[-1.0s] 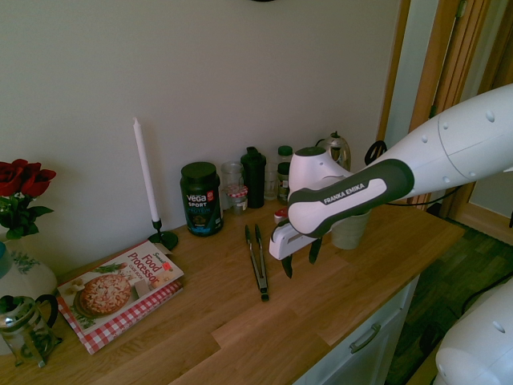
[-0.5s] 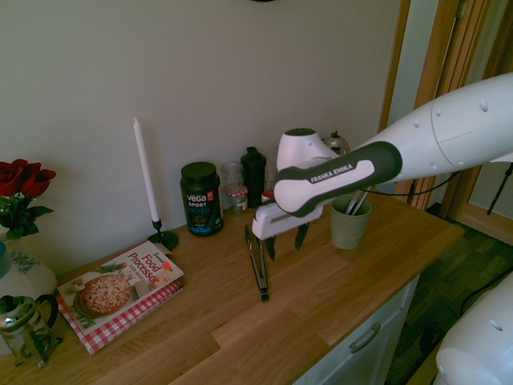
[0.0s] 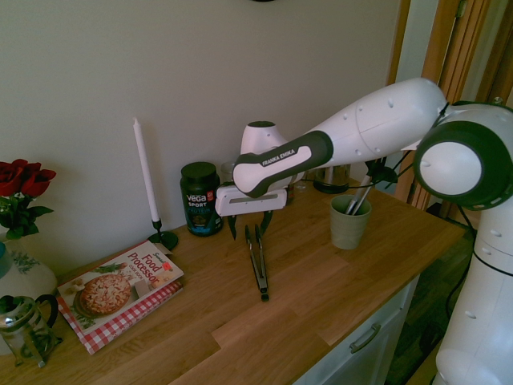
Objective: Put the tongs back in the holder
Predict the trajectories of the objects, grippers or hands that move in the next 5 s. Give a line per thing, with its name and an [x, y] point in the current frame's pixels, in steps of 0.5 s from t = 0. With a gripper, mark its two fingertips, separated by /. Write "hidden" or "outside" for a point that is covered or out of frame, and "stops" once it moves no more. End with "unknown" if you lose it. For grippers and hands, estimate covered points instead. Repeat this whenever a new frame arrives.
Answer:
metal tongs with black tips: [258, 262] [258, 262] [259, 263] [261, 263] [262, 263] [259, 256] [269, 217] [297, 190] [331, 171] [349, 174] [347, 191]
robot gripper: [235, 240]/[261, 237] [233, 246]/[260, 243] [239, 249]/[259, 247] [246, 252]/[259, 250] [252, 253]/[258, 252] [249, 243]/[255, 243] [262, 199]/[267, 197] [292, 173]/[297, 170] [327, 155]/[332, 153] [345, 158]/[351, 156] [345, 175]/[350, 173]

